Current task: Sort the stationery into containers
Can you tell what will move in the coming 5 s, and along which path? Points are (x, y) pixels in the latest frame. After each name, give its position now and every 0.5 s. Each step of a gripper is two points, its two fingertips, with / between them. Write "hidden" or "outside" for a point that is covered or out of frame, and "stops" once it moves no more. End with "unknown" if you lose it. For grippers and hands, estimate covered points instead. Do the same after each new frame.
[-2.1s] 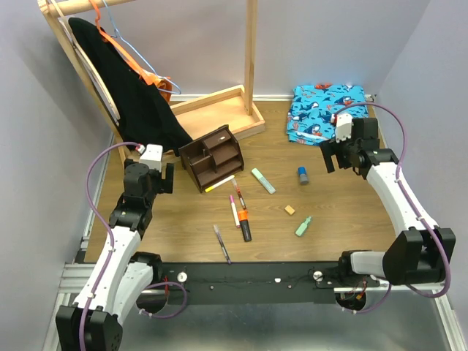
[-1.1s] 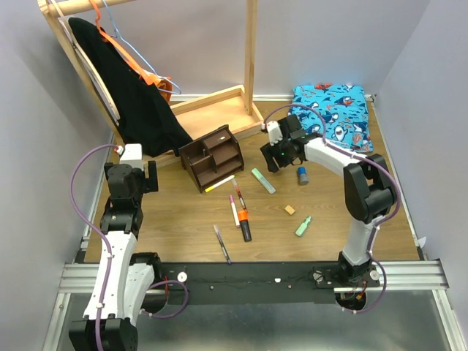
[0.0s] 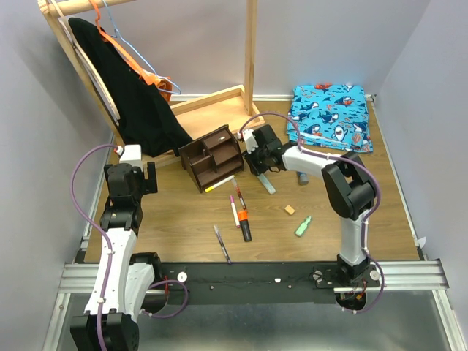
pale green highlighter: (263, 181) (359, 281) hidden hidden hidden hidden hidden hidden hidden hidden hidden
robot's right gripper: (251, 172)/(255, 168) (253, 160)/(253, 160) (254, 170)/(265, 160) (260, 177)/(272, 166) (267, 181)/(279, 169) (270, 181)/(283, 168) (269, 181)/(283, 168) (259, 204)/(268, 188) (233, 210)/(248, 201) (238, 212)/(249, 209) (240, 216)/(251, 213)

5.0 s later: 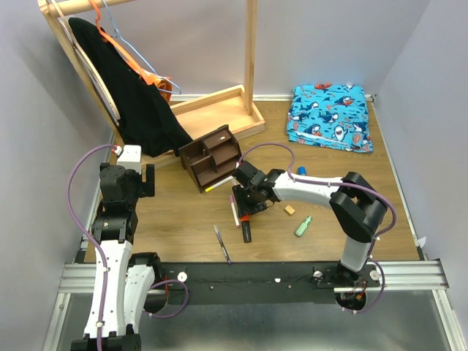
black highlighter with orange cap: (246, 227) (246, 228) (243, 220) (224, 178) (205, 145) (204, 141) (200, 146) (199, 152) stops
robot's left gripper: (117, 176)/(146, 177) (119, 176)/(147, 177) (120, 174)/(148, 175) (120, 167)/(149, 169) (126, 172)/(154, 175) (126, 175)/(154, 177) (125, 178)/(153, 180) (125, 172)/(154, 174) (118, 173)/(149, 178) stops
robot's right gripper: (240, 216)/(251, 213) (241, 220)/(249, 217) (245, 221)/(249, 219) (215, 158)/(220, 155) (193, 137)/(197, 133) (194, 132)/(198, 128) (188, 141)/(197, 132) (204, 133)/(215, 123) (234, 195)/(242, 189) (231, 193)/(238, 189) (238, 187)/(238, 187)

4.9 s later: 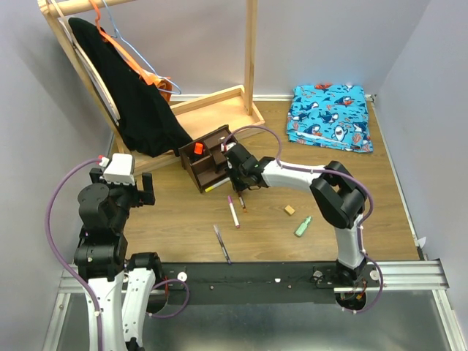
red pen with clear cap: (239, 195) (250, 194) (215, 140) (194, 138) (192, 140) (193, 145) (194, 149) stops
white marker with pink cap: (233, 211) (233, 211) (233, 211) (233, 211) (233, 211) (233, 211) (233, 211) (233, 211) (233, 211) (233, 211) (228, 203)
robot's right gripper: (235, 188)/(238, 186) (245, 187)/(245, 187) (208, 128)/(208, 128) (188, 125)/(188, 125) (187, 133)/(187, 133) (188, 143)/(192, 138) (199, 137)/(205, 133) (226, 194)/(233, 191) (226, 198)/(233, 196) (227, 199)/(231, 197) (225, 193)/(225, 193)

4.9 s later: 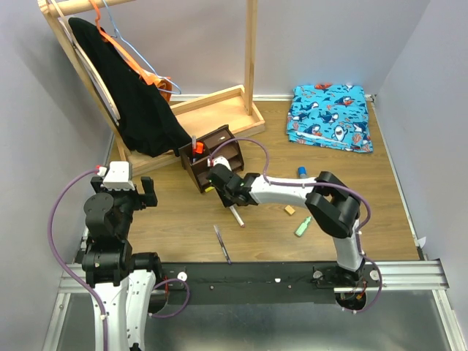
white marker with pink cap: (235, 213) (204, 163) (193, 140) (194, 141) (191, 147) (188, 152) stops
robot's left gripper: (121, 179)/(151, 179) (122, 176)/(152, 177) (123, 173)/(153, 173) (125, 171)/(154, 172) (124, 172)/(153, 173) (121, 173)/(151, 174) (119, 172)/(150, 172) (111, 178)/(143, 177) (110, 180)/(143, 178) stops
robot's right gripper: (226, 198)/(226, 198) (196, 135)/(196, 135) (181, 130)/(181, 130) (189, 127)/(189, 127) (186, 132)/(186, 132) (187, 137)/(195, 129) (199, 195)/(208, 185) (212, 232)/(224, 225) (207, 229)/(218, 223) (211, 230)/(218, 226) (215, 228)/(216, 227)

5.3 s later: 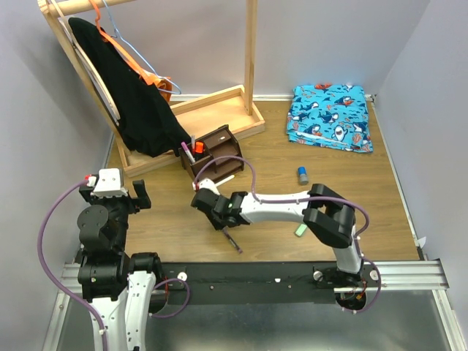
dark purple pen with clear cap: (229, 238) (208, 162) (200, 146) (196, 143) (193, 148) (190, 149) (190, 149) (190, 149) (190, 149) (190, 148) (188, 146)
robot's left gripper: (109, 182)/(142, 179) (119, 176)/(150, 177) (121, 168)/(151, 171) (121, 167)/(151, 169) (120, 167)/(150, 169) (124, 169)/(154, 174) (143, 178)/(170, 189) (137, 178)/(166, 187) stops
robot's right gripper: (217, 220)/(218, 219) (197, 130)/(198, 129) (188, 125)/(189, 123) (186, 128)/(187, 127) (189, 134)/(190, 133) (189, 146)/(199, 135) (208, 178)/(211, 169) (223, 206)/(220, 195) (221, 205)/(216, 193) (214, 198)/(211, 187) (214, 198)/(211, 190)

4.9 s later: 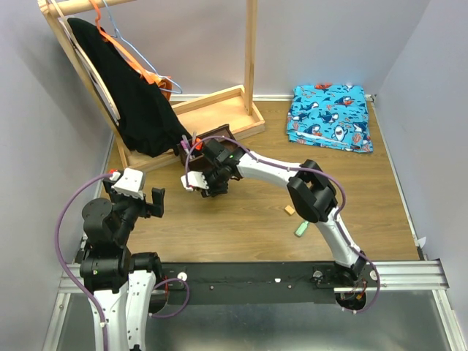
white marker with yellow cap: hidden hidden hidden (228, 192) (232, 193) (218, 181) (197, 137) (197, 137) (195, 141) (194, 144) (193, 150)
robot's left gripper: (134, 180)/(164, 188) (134, 180)/(163, 187) (134, 180)/(164, 187) (134, 180)/(163, 186) (133, 179)/(163, 186) (134, 178)/(164, 185) (137, 176)/(165, 183) (137, 174)/(165, 181) (137, 174)/(165, 181) (136, 174)/(164, 180) (135, 170)/(164, 177)
robot's right gripper: (213, 197)/(210, 188) (221, 202)/(218, 195) (223, 198)/(222, 196) (224, 199)/(223, 197) (224, 200)/(224, 200) (205, 169)/(205, 169) (190, 130)/(190, 130) (191, 127)/(191, 127) (191, 133)/(191, 133) (190, 138)/(192, 134) (204, 133)/(216, 124)

